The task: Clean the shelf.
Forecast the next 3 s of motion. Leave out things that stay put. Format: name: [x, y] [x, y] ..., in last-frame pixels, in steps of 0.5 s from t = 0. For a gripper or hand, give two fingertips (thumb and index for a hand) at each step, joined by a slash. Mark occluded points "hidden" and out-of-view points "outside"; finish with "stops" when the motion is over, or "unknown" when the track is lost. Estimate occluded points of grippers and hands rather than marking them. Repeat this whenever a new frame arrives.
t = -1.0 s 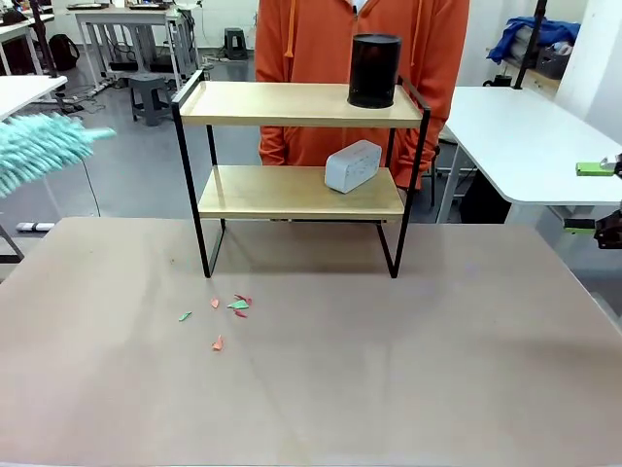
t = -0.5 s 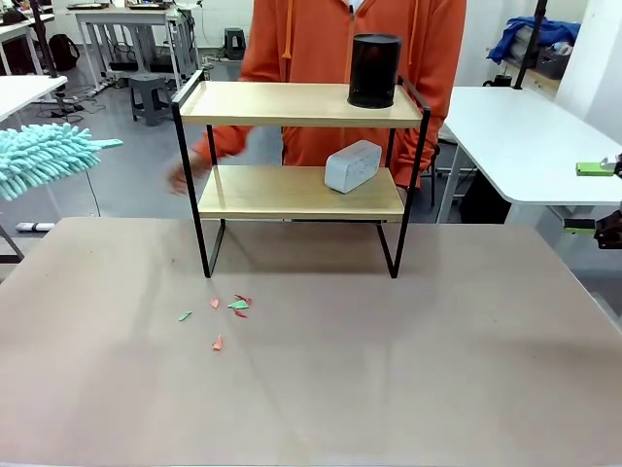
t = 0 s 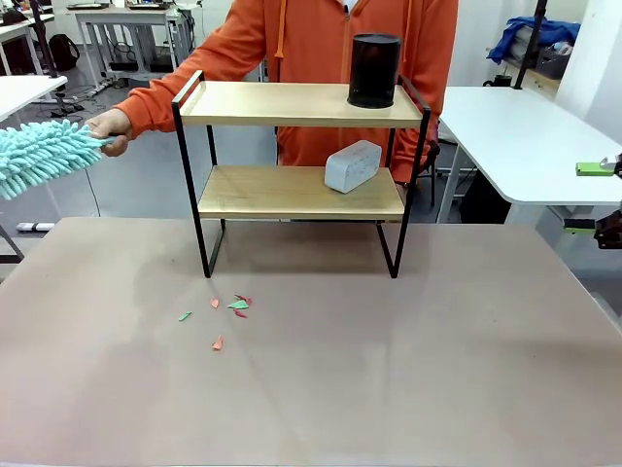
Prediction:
teal fluffy duster: [46, 155] [49, 152] [52, 150] [157, 87] [231, 49] [259, 51] [288, 52]
human hand: [90, 134]/[102, 149] [93, 131]/[104, 145] [96, 127]/[106, 141] [187, 139]/[190, 150] [250, 147]/[248, 156] [269, 149]/[268, 159] [289, 151]/[288, 161]
robot's left gripper: [4, 163]/[6, 173] outside/[6, 185] [9, 151]/[16, 190] [72, 162]/[82, 220] [137, 195]/[142, 250] [128, 190]/[134, 245] [128, 190]/[134, 245]

